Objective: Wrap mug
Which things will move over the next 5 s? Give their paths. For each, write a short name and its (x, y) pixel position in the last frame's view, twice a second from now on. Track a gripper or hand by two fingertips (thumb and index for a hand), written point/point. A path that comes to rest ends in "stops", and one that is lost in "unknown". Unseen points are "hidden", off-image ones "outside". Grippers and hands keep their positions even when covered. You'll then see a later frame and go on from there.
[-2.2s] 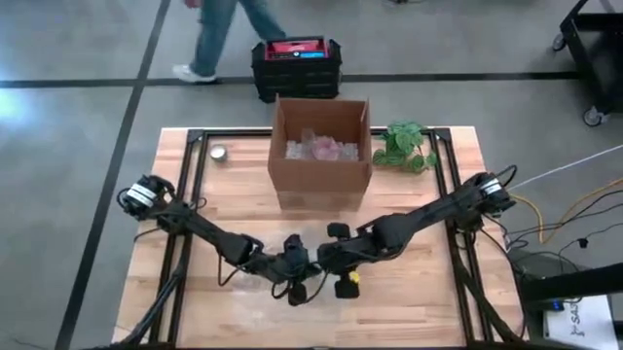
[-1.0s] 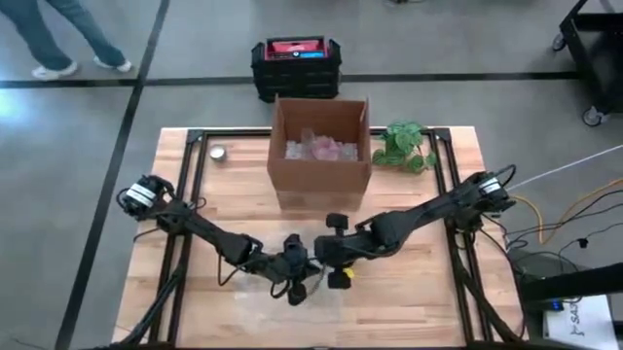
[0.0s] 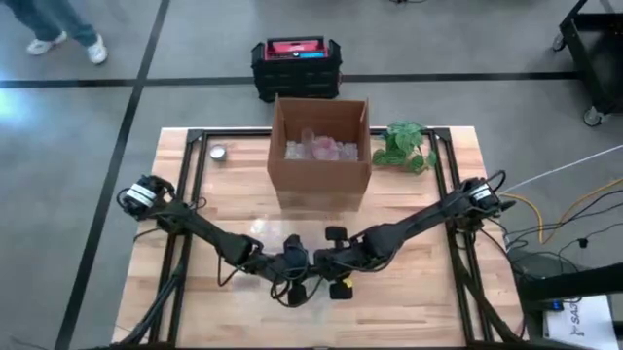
right gripper: (309, 268)/(309, 272) (311, 270)/(311, 274) (312, 271)/(312, 275) (310, 272)/(310, 276) (309, 273)/(309, 277) (310, 275)/(310, 279) (312, 277)/(312, 281) (315, 279)/(316, 283) (325, 287)/(326, 291) (314, 285)/(315, 289) (310, 283)/(311, 287)

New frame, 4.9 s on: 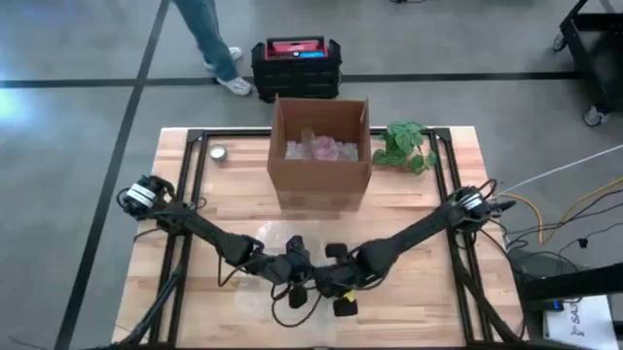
left gripper: (324, 271)/(324, 274) (324, 271)/(324, 274) (324, 271)/(324, 274) (324, 271)/(324, 274) (323, 272)/(323, 275) (298, 265)/(298, 269) (276, 271)/(275, 275) (253, 278)/(252, 281) (243, 276)/(241, 284) (244, 273)/(239, 285) (249, 278)/(242, 293)
right gripper: (311, 284)/(311, 288) (310, 281)/(311, 285) (310, 281)/(311, 285) (310, 281)/(311, 285) (311, 284)/(311, 288) (348, 267)/(348, 278) (351, 266)/(350, 281) (354, 264)/(353, 284) stops

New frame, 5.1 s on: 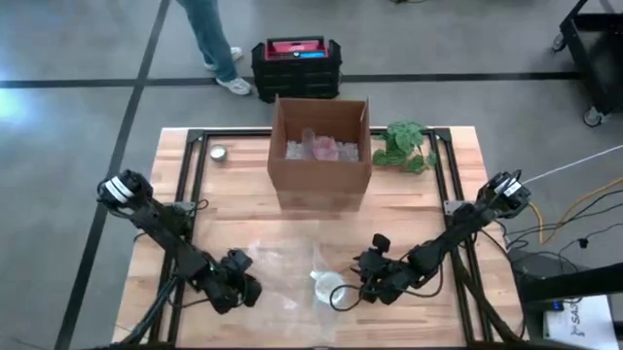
clear bubble wrap sheet: (291, 279) (291, 279) (292, 280) (292, 280) (293, 281) (303, 283) (317, 286) (321, 289) (321, 289) (321, 290) (314, 290)
left gripper: (250, 279)/(242, 295) (250, 279)/(244, 291) (249, 280)/(246, 287) (248, 280)/(247, 283) (251, 279)/(250, 282) (282, 274)/(282, 277) (319, 270)/(319, 273) (337, 284)/(337, 287) (338, 285)/(338, 288) (337, 283)/(337, 286) (320, 285)/(320, 288)
right gripper: (350, 267)/(351, 287) (350, 267)/(351, 286) (350, 267)/(351, 286) (350, 266)/(351, 286) (350, 266)/(351, 286) (350, 267)/(351, 286) (348, 268)/(349, 287) (344, 270)/(346, 288) (335, 272)/(337, 290) (328, 277)/(331, 294) (327, 281)/(329, 287)

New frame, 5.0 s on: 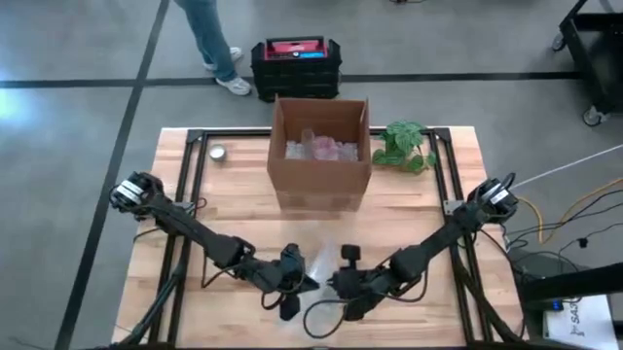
left gripper: (320, 285)/(320, 288) (322, 284)/(322, 287) (311, 272)/(312, 286) (283, 298)/(282, 314) (327, 288)/(326, 302) (326, 289)/(324, 302) (326, 290)/(325, 299) (328, 289)/(327, 293) (331, 287)/(331, 291) stops
human hand: outside outside outside outside outside outside outside outside outside (224, 10)/(219, 13) (252, 26)/(248, 30)

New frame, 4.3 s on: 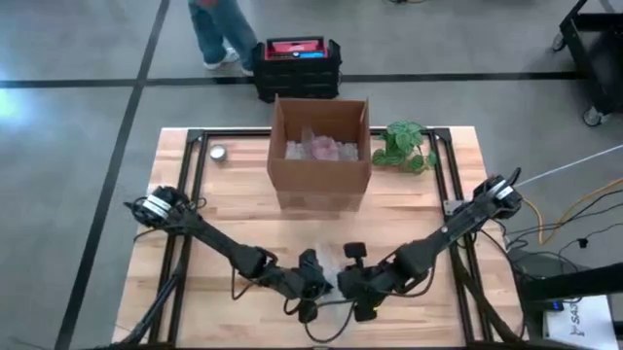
right gripper: (335, 279)/(336, 289) (334, 277)/(335, 286) (333, 274)/(334, 283) (323, 285)/(324, 289) (324, 287)/(325, 291) (328, 293)/(329, 297) (320, 291)/(321, 295) (325, 269)/(326, 273) (321, 281)/(322, 285) (319, 289)/(320, 293) (319, 290)/(320, 294)
human hand: (213, 3)/(207, 6) (241, 19)/(236, 23) (269, 36)/(265, 41) (280, 50)/(276, 53) (281, 51)/(277, 54) (284, 52)/(277, 55) (285, 53)/(278, 55) (285, 53)/(278, 55) (283, 52)/(278, 54) (282, 51)/(277, 53) outside

